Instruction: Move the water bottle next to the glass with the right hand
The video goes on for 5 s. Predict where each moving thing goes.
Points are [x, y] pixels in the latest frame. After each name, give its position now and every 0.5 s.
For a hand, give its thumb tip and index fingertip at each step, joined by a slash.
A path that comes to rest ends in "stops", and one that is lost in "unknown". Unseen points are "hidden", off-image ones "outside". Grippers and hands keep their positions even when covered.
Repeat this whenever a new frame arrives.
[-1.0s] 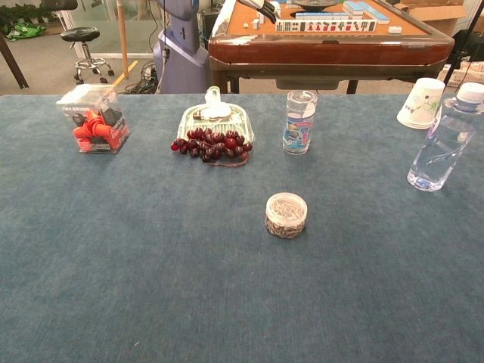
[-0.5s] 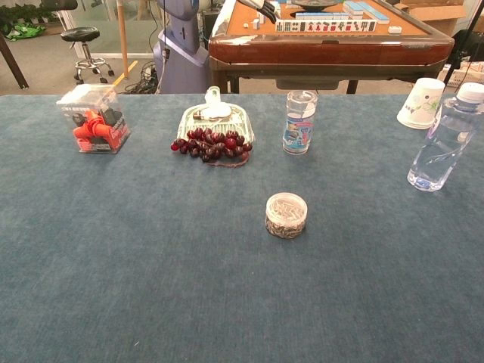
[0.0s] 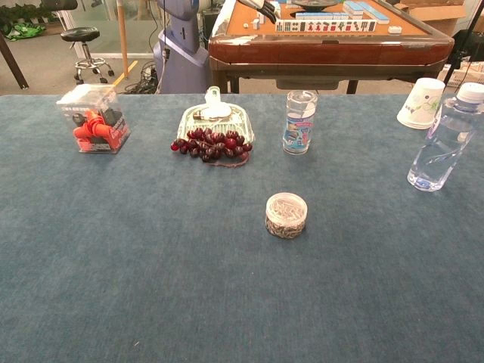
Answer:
clear water bottle with white cap: [447, 139] [447, 139] [447, 139] [447, 139] [447, 139] [447, 139] [447, 139] [447, 139] [438, 139] [418, 138] [396, 138]
right robot hand: outside outside outside outside outside outside [482, 163]/[477, 151] [482, 171]/[458, 160] [479, 173]/[445, 165] [459, 175]/[427, 166] [436, 175]/[406, 167]

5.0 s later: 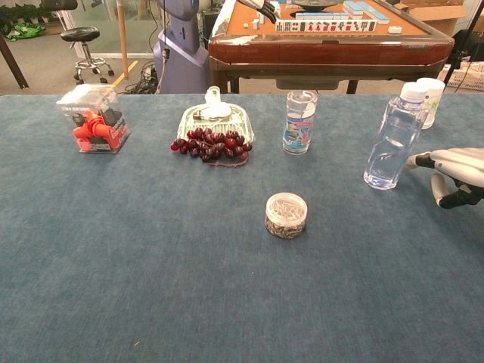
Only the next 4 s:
clear water bottle with white cap: [396, 138] [373, 137] [350, 137] [334, 138] [313, 138] [302, 138] stops
right robot hand: [436, 175]/[406, 167] [412, 174]/[384, 165] [391, 175]/[361, 169] [374, 176]/[344, 170] [355, 176]/[325, 172] [343, 175]/[313, 175] [340, 175]/[309, 177] [395, 151]/[353, 144] outside

